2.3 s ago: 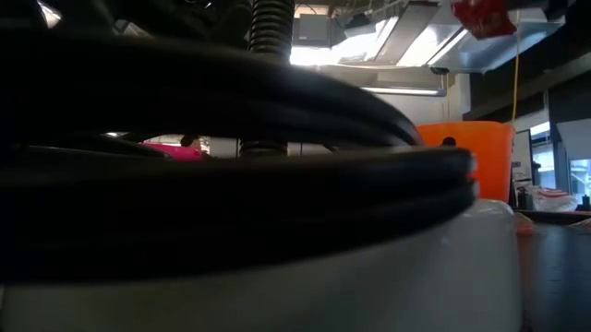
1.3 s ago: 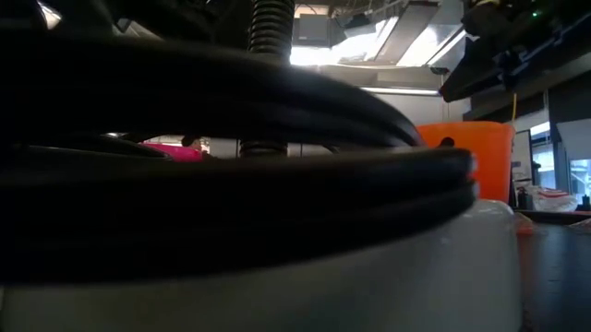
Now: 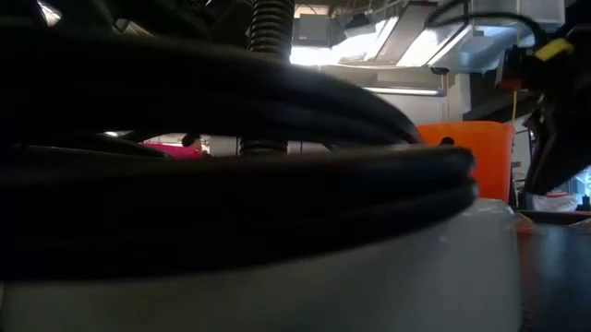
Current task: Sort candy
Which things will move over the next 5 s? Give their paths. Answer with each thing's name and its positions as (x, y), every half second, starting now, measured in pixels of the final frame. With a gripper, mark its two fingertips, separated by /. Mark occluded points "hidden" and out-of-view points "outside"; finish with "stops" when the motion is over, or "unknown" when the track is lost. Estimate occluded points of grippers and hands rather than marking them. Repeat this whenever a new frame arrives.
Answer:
orange wrapped candy: (519, 224) (522, 225) (525, 226) (498, 188) (472, 150) (463, 140) (456, 136) (440, 129) (417, 114) (404, 110) (395, 106)
right gripper: (525, 189)/(540, 194) (522, 207)/(534, 214) (520, 226)/(527, 234) (493, 187)/(500, 194) (466, 147)/(472, 154) (457, 138)/(462, 145) (450, 136)/(455, 143) (434, 128)/(439, 135) (411, 113)/(416, 120) (398, 109)/(404, 115) (389, 104)/(394, 110)

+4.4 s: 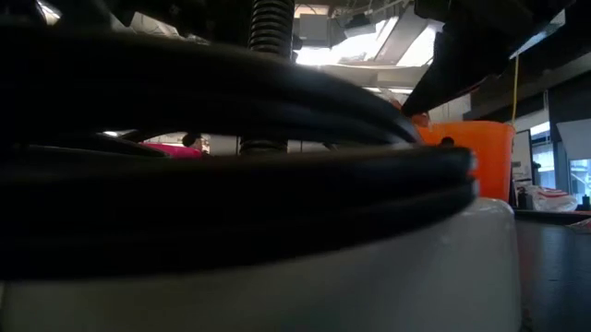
orange wrapped candy: (406, 111) (397, 107) (394, 105) (375, 93) (345, 72) (335, 65) (335, 65) (333, 67) hidden hidden hidden
left gripper: (303, 42)/(297, 57) (303, 40)/(298, 56) (304, 38)/(298, 55) (306, 33)/(300, 53) (310, 26)/(305, 49) (328, 49)/(316, 70) (337, 41)/(326, 65) (336, 41)/(325, 64) outside outside outside
right gripper: (400, 110)/(405, 116) (391, 105)/(396, 111) (388, 103)/(393, 109) (369, 90)/(375, 96) (340, 70)/(345, 75) (326, 58)/(331, 64) (329, 63)/(334, 68) (328, 65)/(333, 72) (335, 53)/(341, 67) (342, 41)/(348, 61) (347, 34)/(354, 58)

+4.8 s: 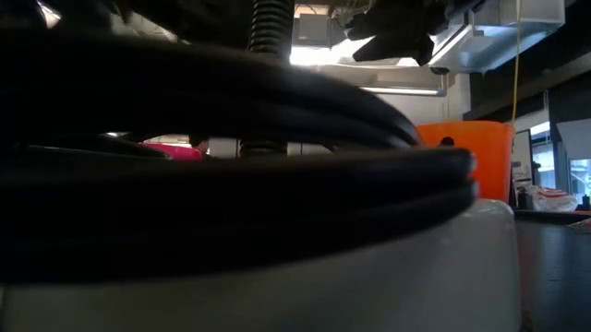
right gripper: (346, 34)/(353, 58) (349, 35)/(355, 59) (352, 35)/(357, 60) (383, 42)/(383, 68) outside outside outside outside outside outside outside

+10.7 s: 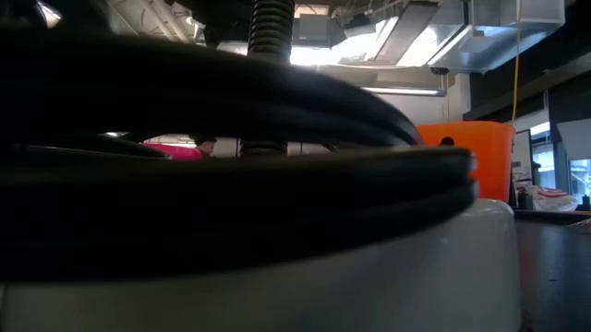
blue and silver candy packet: hidden hidden hidden hidden hidden hidden hidden hidden hidden (445, 29) (382, 31)
right gripper: outside outside outside outside outside outside outside outside outside (467, 56)/(471, 63) (397, 53)/(402, 59)

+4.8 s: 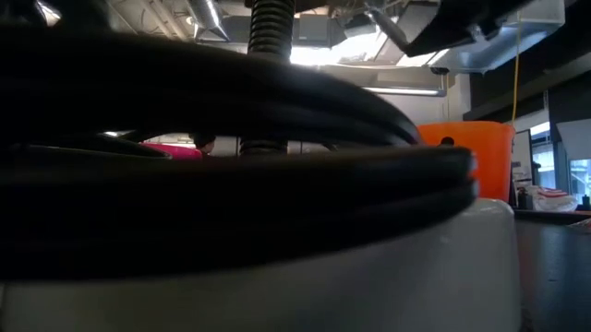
blue and silver candy packet: (388, 28) (372, 36) (356, 44) (351, 39) (339, 30) (335, 28) (334, 29) hidden hidden hidden hidden
left gripper: outside outside (334, 1)/(328, 19) (334, 11)/(326, 31) (342, 30)/(331, 44) (344, 21)/(334, 43) (344, 24)/(334, 42) outside outside outside outside
right gripper: (404, 50)/(408, 56) (388, 57)/(392, 64) (372, 65)/(377, 71) (366, 57)/(370, 64) (356, 48)/(360, 54) (354, 47)/(358, 53) (354, 47)/(357, 53) outside outside outside outside

